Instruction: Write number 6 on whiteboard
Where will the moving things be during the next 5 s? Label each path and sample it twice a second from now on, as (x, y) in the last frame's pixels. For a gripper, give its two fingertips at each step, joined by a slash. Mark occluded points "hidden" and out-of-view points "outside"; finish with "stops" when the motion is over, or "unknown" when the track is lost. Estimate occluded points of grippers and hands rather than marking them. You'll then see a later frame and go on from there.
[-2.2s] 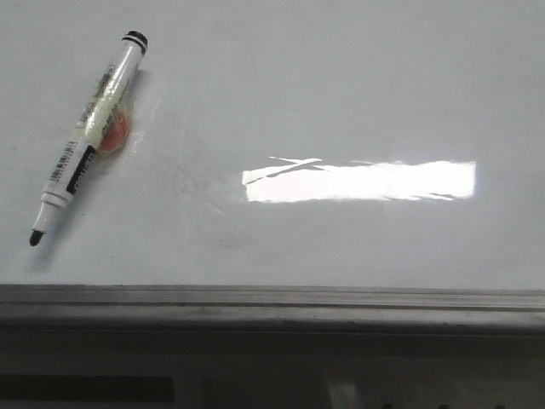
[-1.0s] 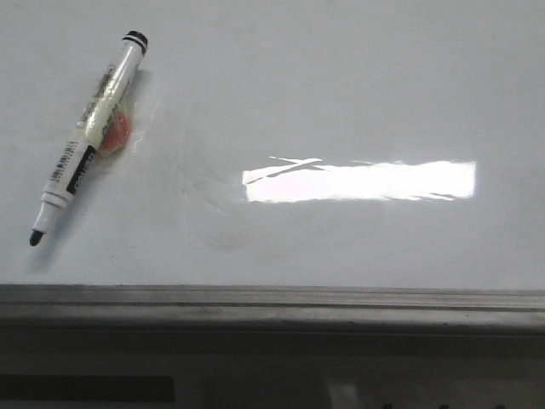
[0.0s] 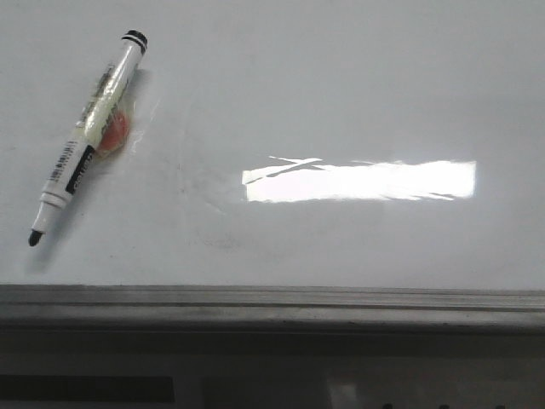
white marker with taped red magnet: (89, 137) (89, 137) (89, 137) (95, 132) (133, 103) (197, 88) (273, 111) (301, 147) (311, 127) (294, 53) (261, 8)
left gripper: outside outside outside (84, 201)/(46, 179) (107, 188)/(76, 166) (144, 198)/(120, 166) (188, 244)/(168, 193) (200, 272)/(174, 196) (202, 271)/(166, 170) outside outside
right gripper: outside outside outside outside outside outside (370, 78)/(400, 71) (334, 58)/(367, 67) (337, 47)/(368, 54) (326, 7)/(356, 17) outside

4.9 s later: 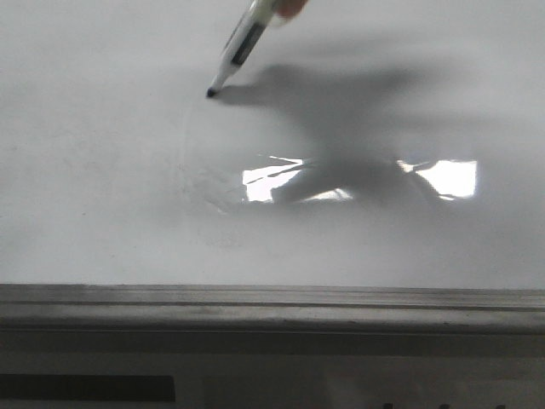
white marker with taped red magnet: (265, 3) (248, 24) (231, 46) (153, 45) (130, 54) (90, 83) (81, 139) stops
left gripper: outside outside outside (133, 125)/(106, 91) (128, 134)/(100, 106) (98, 135)/(77, 123) (78, 171)/(76, 151) (27, 147)/(99, 87) outside outside outside
right gripper: outside outside (244, 0)/(277, 0) outside outside (268, 10)/(293, 0) (262, 7)/(287, 0) (260, 0)/(284, 0) outside outside outside

